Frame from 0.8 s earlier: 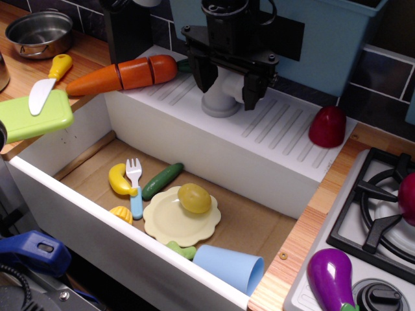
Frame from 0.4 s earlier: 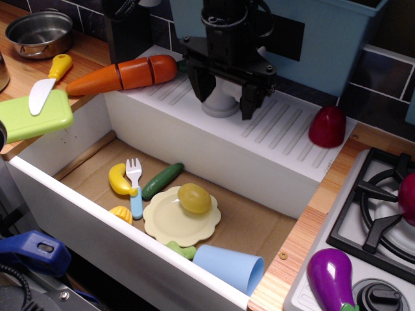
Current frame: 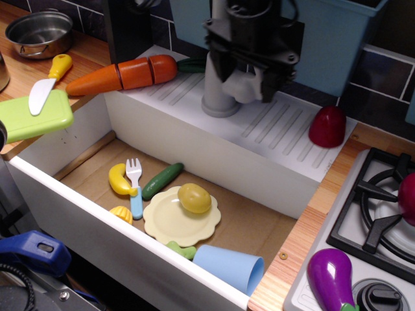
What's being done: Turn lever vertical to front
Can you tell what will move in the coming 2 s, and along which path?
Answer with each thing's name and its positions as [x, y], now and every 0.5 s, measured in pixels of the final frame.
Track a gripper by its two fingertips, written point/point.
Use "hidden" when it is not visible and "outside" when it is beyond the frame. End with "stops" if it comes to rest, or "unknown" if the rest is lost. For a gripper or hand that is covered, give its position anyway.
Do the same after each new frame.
black robot gripper: [223, 82]/[267, 102] [236, 73]/[271, 89] [248, 69]/[265, 78] [240, 81]/[254, 86] [228, 109]/[241, 112]

